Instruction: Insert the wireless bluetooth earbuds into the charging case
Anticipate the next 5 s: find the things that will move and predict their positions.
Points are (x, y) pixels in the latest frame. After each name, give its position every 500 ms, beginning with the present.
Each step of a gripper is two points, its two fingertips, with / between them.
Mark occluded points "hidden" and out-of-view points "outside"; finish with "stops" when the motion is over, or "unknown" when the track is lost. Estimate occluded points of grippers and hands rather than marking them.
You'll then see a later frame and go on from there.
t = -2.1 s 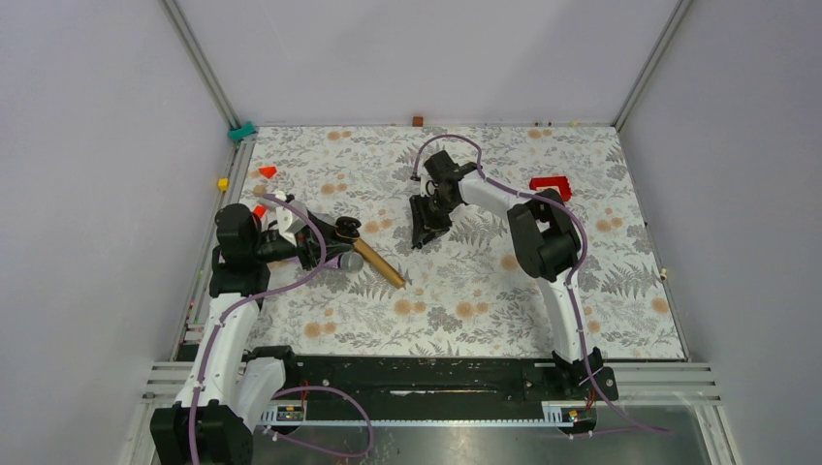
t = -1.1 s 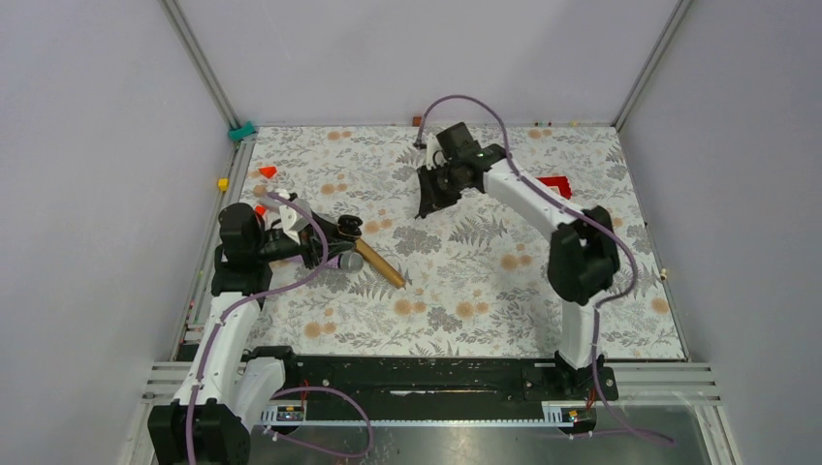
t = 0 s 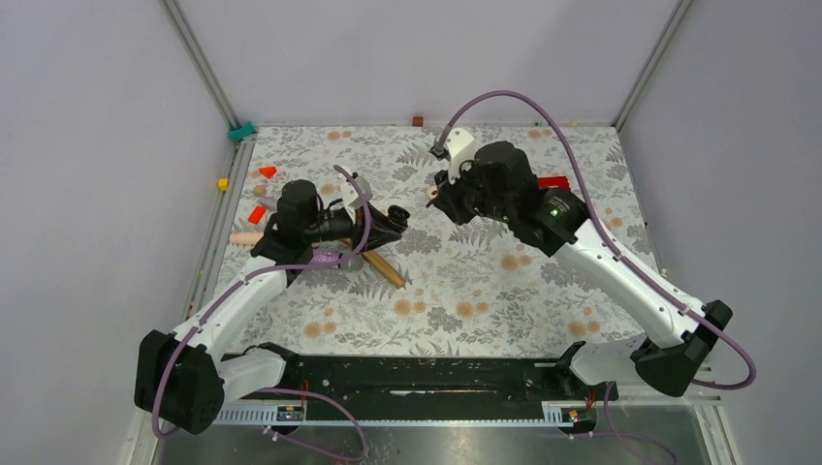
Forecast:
black charging case: (397, 216) (399, 221) (405, 228) (406, 230) (406, 230) (406, 230) (406, 230) (407, 232) (407, 234) (406, 242) (407, 253)
small black earbud: (429, 206) (414, 218) (410, 225) hidden hidden hidden hidden hidden hidden hidden hidden
robot's left gripper: (399, 227)/(402, 234) (401, 231)/(403, 238) (408, 237)/(410, 244) (410, 238)/(411, 246) (410, 238)/(411, 245) (409, 238)/(411, 245) (408, 239)/(410, 246) (409, 239)/(411, 246) (409, 239)/(411, 246) (410, 245)/(411, 253) (411, 263)/(409, 272)
robot's right gripper: (434, 201)/(438, 198) (419, 215)/(423, 211) (413, 218)/(416, 214) (409, 222)/(412, 219) (408, 224)/(411, 220) (407, 224)/(411, 220) (407, 226)/(411, 222) (405, 233)/(409, 228) (401, 238)/(410, 227) (407, 241)/(430, 206) (411, 261)/(425, 220)

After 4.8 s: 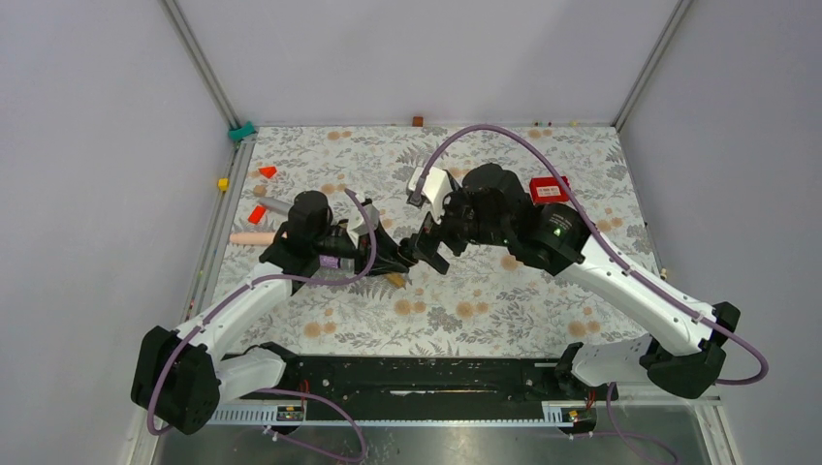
black charging case: (407, 250) (406, 259) (406, 261) (406, 261) (406, 261) (406, 261) (407, 261) (407, 261) (406, 262) stops
robot's right gripper: (413, 252)/(431, 211) (408, 270)/(419, 227) (405, 267)/(418, 226) (403, 263)/(418, 223) (405, 262)/(420, 223) (407, 265)/(421, 225) (416, 239)/(437, 203) (419, 229)/(444, 196) (413, 238)/(436, 204) (411, 247)/(432, 213) (414, 267)/(425, 229)

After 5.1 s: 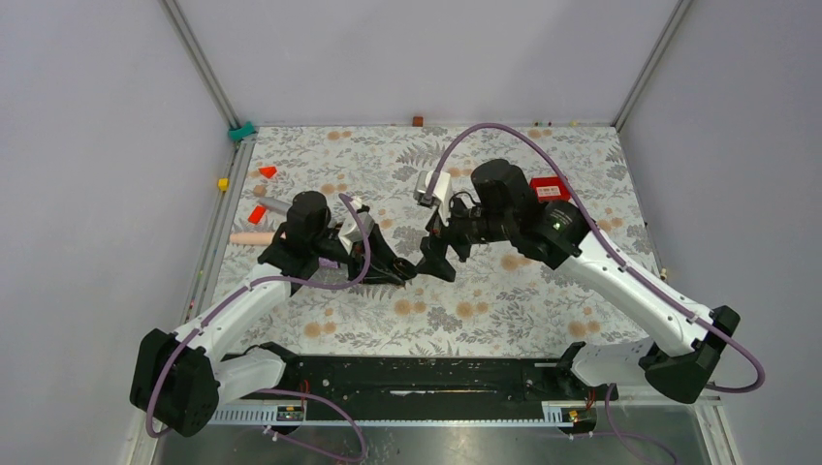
black charging case: (403, 268) (403, 268) (402, 268) (402, 268) (402, 267) (402, 266) (402, 266) (399, 262) (406, 253) (428, 224) (462, 194)
robot's left gripper: (409, 272)/(407, 281) (409, 272)/(407, 281) (409, 272)/(407, 281) (410, 272)/(407, 280) (410, 271)/(407, 279) (410, 271)/(407, 279) (410, 270)/(407, 278) (413, 258)/(404, 290) (405, 242)/(401, 280) (374, 203)/(380, 247) (339, 214)/(354, 252)
robot's right gripper: (415, 268)/(425, 229) (411, 277)/(417, 239) (410, 278)/(412, 253) (410, 278)/(412, 258) (409, 280)/(410, 262) (407, 277)/(408, 264) (406, 274)/(407, 264) (407, 272)/(408, 262) (412, 264)/(413, 253) (433, 230)/(437, 220) (468, 198)/(474, 191)

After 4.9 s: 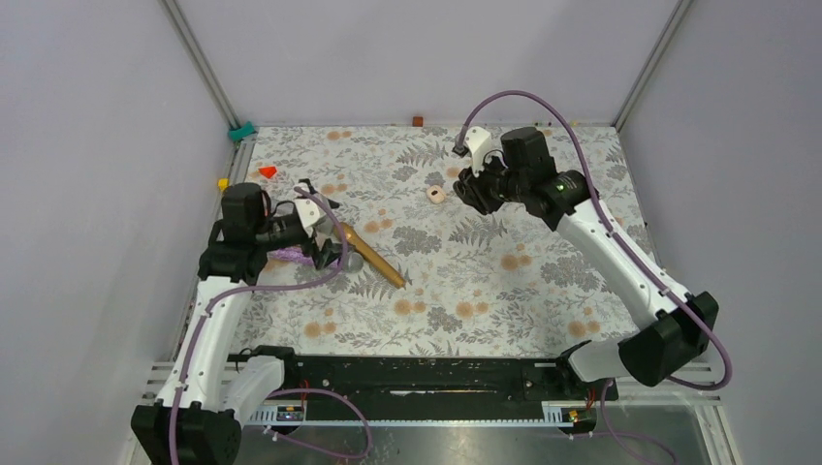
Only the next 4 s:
black charging case: (462, 190) (459, 220) (451, 230) (452, 238) stops
robot's left gripper: (340, 206)/(355, 245) (332, 234)/(350, 269) (333, 234)/(351, 269) (333, 235)/(351, 270) (333, 235)/(351, 270) (333, 235)/(351, 269) (322, 221)/(348, 251) (270, 174)/(313, 202) unknown
robot's right gripper: (464, 199)/(471, 191) (459, 226)/(465, 221) (449, 234)/(455, 231) (449, 244)/(456, 242) (449, 244)/(462, 239) (454, 236)/(480, 224) (484, 188)/(519, 171) (532, 197)/(577, 179) unknown

